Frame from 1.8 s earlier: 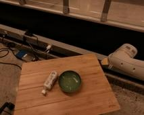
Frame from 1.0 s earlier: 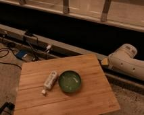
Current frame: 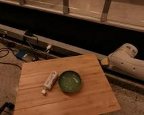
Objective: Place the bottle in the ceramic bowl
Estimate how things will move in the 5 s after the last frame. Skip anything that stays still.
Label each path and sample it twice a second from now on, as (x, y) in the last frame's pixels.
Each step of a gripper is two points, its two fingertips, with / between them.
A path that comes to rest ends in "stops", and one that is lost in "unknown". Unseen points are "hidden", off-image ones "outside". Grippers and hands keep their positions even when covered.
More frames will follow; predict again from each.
robot's right gripper: (101, 63)/(117, 58) (92, 63)/(107, 56) (73, 67)/(87, 57) (74, 67)/(88, 58) (74, 63)/(91, 61) (74, 62)/(90, 61) (67, 63)/(84, 61) (59, 66)/(75, 60) (54, 69)/(69, 60) (53, 69)/(67, 59) (43, 68)/(55, 57)

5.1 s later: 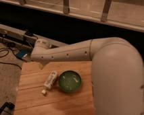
white labeled plastic bottle: (50, 82) (50, 82) (50, 82) (50, 82) (50, 82) (50, 82) (50, 82) (50, 82) (50, 82) (48, 82) (47, 83)
robot's right gripper: (41, 69)/(53, 58) (40, 73)/(51, 63) (42, 74)/(53, 63) (44, 74)/(58, 66) (50, 74)/(65, 72) (45, 77)/(60, 72) (40, 80)/(54, 74) (40, 81)/(54, 75) (42, 82)/(56, 77) (43, 84)/(56, 79) (44, 84)/(53, 81)

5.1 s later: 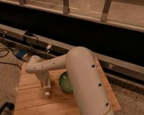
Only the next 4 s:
white labeled plastic bottle: (47, 83) (47, 83) (50, 77) (61, 66) (72, 70) (75, 76) (74, 78) (73, 78) (72, 77)
robot's right gripper: (45, 84)/(52, 81) (48, 83)/(49, 82) (50, 75)/(51, 75) (61, 65)/(62, 65) (73, 68)/(74, 68) (73, 75)/(75, 75) (70, 75)/(78, 75) (66, 75)/(82, 74) (66, 75)/(82, 74)

